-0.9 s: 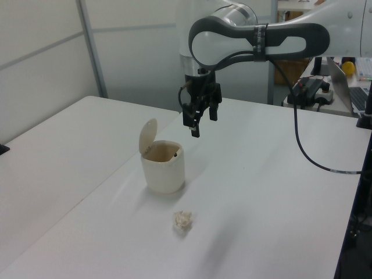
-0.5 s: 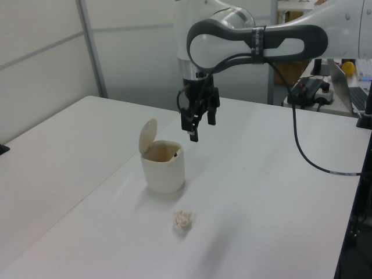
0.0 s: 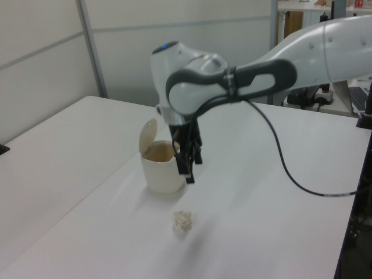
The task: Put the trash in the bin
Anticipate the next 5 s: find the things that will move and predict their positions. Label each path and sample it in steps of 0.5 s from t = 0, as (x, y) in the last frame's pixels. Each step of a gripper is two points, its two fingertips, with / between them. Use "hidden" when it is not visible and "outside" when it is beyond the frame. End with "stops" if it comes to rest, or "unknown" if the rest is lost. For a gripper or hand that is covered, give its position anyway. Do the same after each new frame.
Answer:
crumpled white paper ball: (183, 220) (183, 220) (182, 220) (179, 216) (172, 190) (172, 151) (166, 140) (163, 133) hidden hidden hidden
gripper: (199, 164)/(192, 182) (189, 201)/(186, 223) (183, 209)/(181, 228) (179, 215)/(178, 222) (171, 192)/(170, 195) (171, 148)/(169, 150) (158, 139)/(155, 142) (163, 129)/(154, 137) (175, 121)/(157, 137) (205, 117)/(185, 131) (225, 110)/(206, 125)

